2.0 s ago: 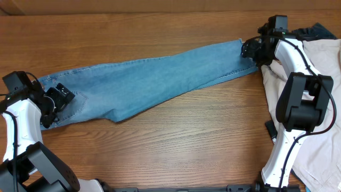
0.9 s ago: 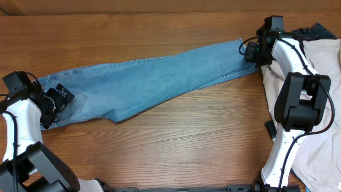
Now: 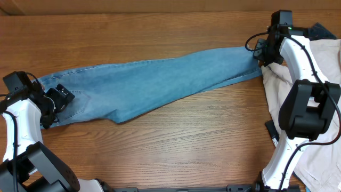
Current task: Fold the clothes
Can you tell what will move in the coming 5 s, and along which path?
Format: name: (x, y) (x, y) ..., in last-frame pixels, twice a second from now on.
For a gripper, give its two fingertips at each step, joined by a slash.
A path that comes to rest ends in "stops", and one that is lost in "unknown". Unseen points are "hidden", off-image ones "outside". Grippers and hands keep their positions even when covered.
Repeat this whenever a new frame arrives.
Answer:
blue jeans: (145, 85) (147, 85) (148, 85) (150, 86) (151, 86) (150, 85) (146, 83) (144, 82) (144, 82) (143, 83) (130, 88)
robot's left gripper: (55, 117)/(72, 97) (55, 117)/(72, 97) (51, 125)/(70, 106) (42, 116)/(62, 97) (32, 103)/(53, 86) (33, 99)/(54, 85) (47, 86)/(49, 85) (29, 77)/(50, 63) (63, 100)/(69, 93) (64, 96)/(83, 84) (40, 110)/(61, 96)
robot's right gripper: (262, 58)/(262, 58) (266, 65)/(267, 65) (270, 70)/(270, 70) (273, 70)/(273, 70) (272, 72)/(272, 72) (271, 73)/(272, 73) (271, 74)/(271, 74) (270, 74)/(270, 74) (270, 74)/(270, 74) (266, 74)/(274, 77) (254, 70)/(263, 73)

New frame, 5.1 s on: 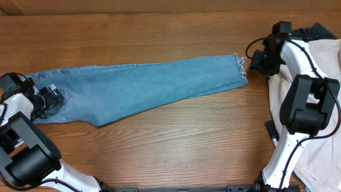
blue jeans: (127, 89) (127, 89) (135, 88) (143, 88) (133, 89) (129, 89) (129, 89) (129, 90) (129, 90) (128, 90) (102, 89)
robot's left gripper: (40, 109)/(61, 95) (42, 111)/(62, 96) (49, 112)/(68, 97) (58, 103)/(76, 87) (67, 104)/(84, 87) (68, 104)/(85, 87) (68, 104)/(85, 88) (46, 103)/(66, 87) (45, 104)/(64, 89) (60, 96)/(65, 91) (29, 88)/(30, 87)
robot's right gripper: (249, 68)/(259, 71) (234, 69)/(247, 72) (237, 76)/(237, 76) (271, 61)/(271, 61) (175, 64)/(175, 64) (141, 84)/(141, 84) (142, 85)/(153, 80) (180, 69)/(192, 68) (180, 72)/(193, 71) (180, 72)/(193, 71) (183, 71)/(196, 70)

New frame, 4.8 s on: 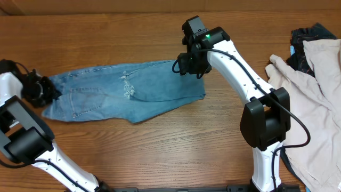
blue jeans: (126, 91) (87, 83) (109, 73) (126, 74) (129, 76) (127, 78) (127, 78) (127, 80) (128, 86) (129, 90) (129, 90)
robot's left gripper: (58, 95)/(59, 94) (8, 68)/(9, 67) (103, 39)/(105, 39) (124, 48)/(125, 48) (133, 49)/(150, 47) (95, 35)/(111, 33) (97, 41)/(114, 40) (102, 67)/(119, 67) (102, 101)/(117, 98) (99, 92)/(116, 87) (139, 82)/(155, 86)
robot's right gripper: (181, 72)/(195, 71) (183, 71)/(197, 70) (184, 72)/(197, 71) (185, 74)/(198, 73) (185, 74)/(198, 73) (167, 81)/(177, 80) (134, 87)/(142, 83) (141, 88)/(150, 85) (152, 77)/(162, 75) (171, 59)/(185, 57) (221, 23)/(240, 27)

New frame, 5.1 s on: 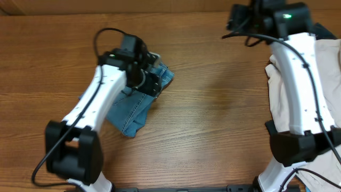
blue jeans: (129, 90) (121, 88) (85, 80) (54, 75) (52, 69) stops
robot's left gripper: (145, 85)/(161, 91) (150, 92)/(165, 100) (107, 87)/(124, 89) (81, 80)/(98, 77) (77, 68)/(98, 64) (64, 56)/(88, 51) (96, 65)/(122, 65) (78, 62)/(109, 62) (74, 103)/(108, 104) (72, 124)/(108, 125) (74, 129)/(109, 130)
robot's right gripper: (234, 21)/(254, 27) (245, 27)/(265, 34) (245, 32)/(266, 39) (246, 35)/(266, 42) (246, 39)/(266, 45) (242, 37)/(269, 45) (231, 33)/(260, 36) (232, 43)/(261, 47) (258, 41)/(295, 46) (255, 96)/(287, 100) (249, 120)/(280, 123)

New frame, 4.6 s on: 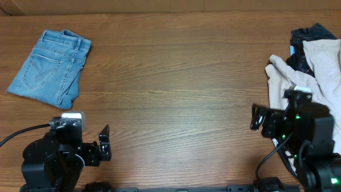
robot's left gripper: (73, 127)/(108, 127) (74, 129)/(109, 130) (74, 129)/(109, 130) (74, 129)/(109, 130) (74, 129)/(109, 130) (74, 129)/(109, 130) (74, 129)/(109, 130) (80, 124)/(112, 124) (88, 114)/(117, 114) stops
robot's right gripper: (253, 107)/(284, 110) (250, 119)/(281, 124) (253, 109)/(284, 111) (252, 105)/(281, 107) (246, 107)/(275, 107) stops

